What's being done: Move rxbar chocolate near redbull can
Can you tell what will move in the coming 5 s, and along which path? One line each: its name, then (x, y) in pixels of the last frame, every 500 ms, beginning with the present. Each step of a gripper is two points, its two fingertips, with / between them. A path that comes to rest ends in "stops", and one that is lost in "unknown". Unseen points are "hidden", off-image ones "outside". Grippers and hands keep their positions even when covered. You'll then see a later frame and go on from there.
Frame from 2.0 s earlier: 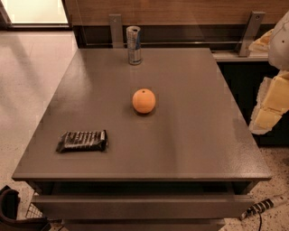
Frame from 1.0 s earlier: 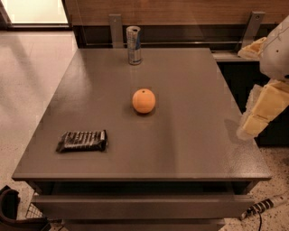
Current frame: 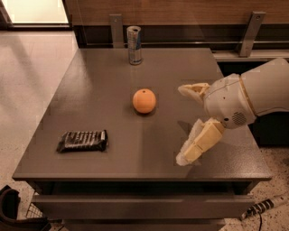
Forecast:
robot gripper: (179, 89)/(180, 161) (172, 95)/(168, 163) (163, 99)/(159, 166) (149, 104)/(144, 169) (134, 107)/(127, 169) (120, 110)/(111, 170) (108, 113)/(95, 171) (103, 114)/(89, 154) (99, 116)/(89, 143) (96, 119)/(91, 138) (96, 119)/(90, 138)

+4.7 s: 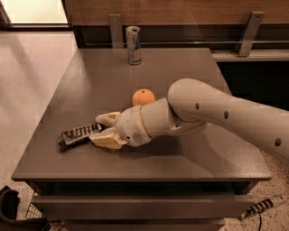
black rxbar chocolate bar: (82, 136) (81, 136) (81, 136) (81, 136) (81, 136) (81, 136) (82, 120) (87, 97) (98, 76) (121, 51) (128, 42)
robot gripper: (96, 119)/(90, 138) (96, 119)/(90, 138) (95, 120)/(90, 138) (95, 120)/(90, 138) (95, 120)/(89, 138) (95, 120)/(89, 138) (96, 102)/(89, 119) (100, 76)/(91, 94) (113, 55)/(102, 72) (140, 30)/(126, 44) (149, 22)/(134, 34)

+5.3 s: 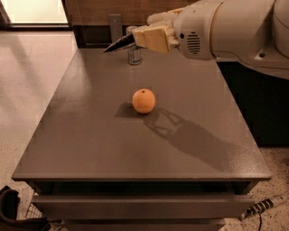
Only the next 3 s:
black rxbar chocolate bar: (128, 41) (143, 30) (158, 19) (157, 30) (157, 42) (156, 49) (155, 49)
robot gripper: (148, 20)/(133, 32) (161, 13)/(148, 21) (174, 5)/(163, 11) (174, 19)/(163, 24) (173, 33)/(163, 38) (172, 42)/(163, 46) (171, 42)/(162, 46)

